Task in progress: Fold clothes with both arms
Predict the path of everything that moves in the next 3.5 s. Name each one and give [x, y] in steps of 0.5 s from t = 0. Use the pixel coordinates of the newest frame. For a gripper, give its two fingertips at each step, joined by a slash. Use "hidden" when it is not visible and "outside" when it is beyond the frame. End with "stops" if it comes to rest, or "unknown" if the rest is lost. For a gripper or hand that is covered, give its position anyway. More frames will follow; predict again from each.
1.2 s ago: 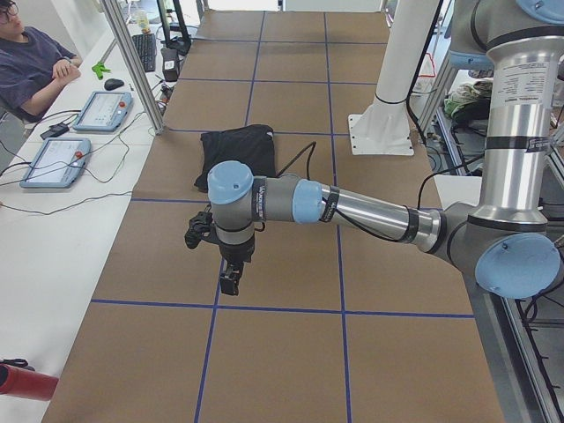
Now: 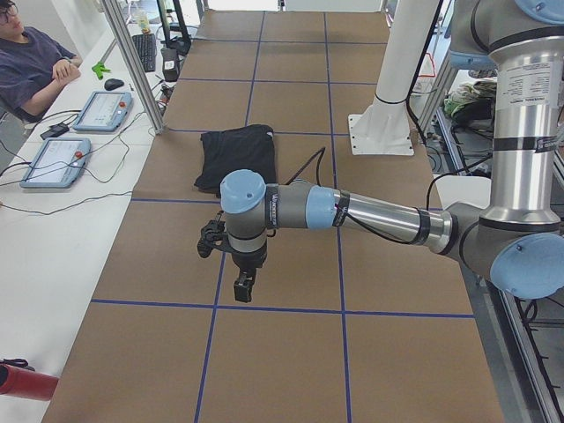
robot's left gripper: [247, 299]/[258, 269] [250, 302]/[260, 272] [251, 306]/[261, 275] [253, 309]/[262, 278] [252, 309]/[262, 278] [245, 302]/[256, 271] [240, 300]/[252, 270] [239, 300]/[252, 270]

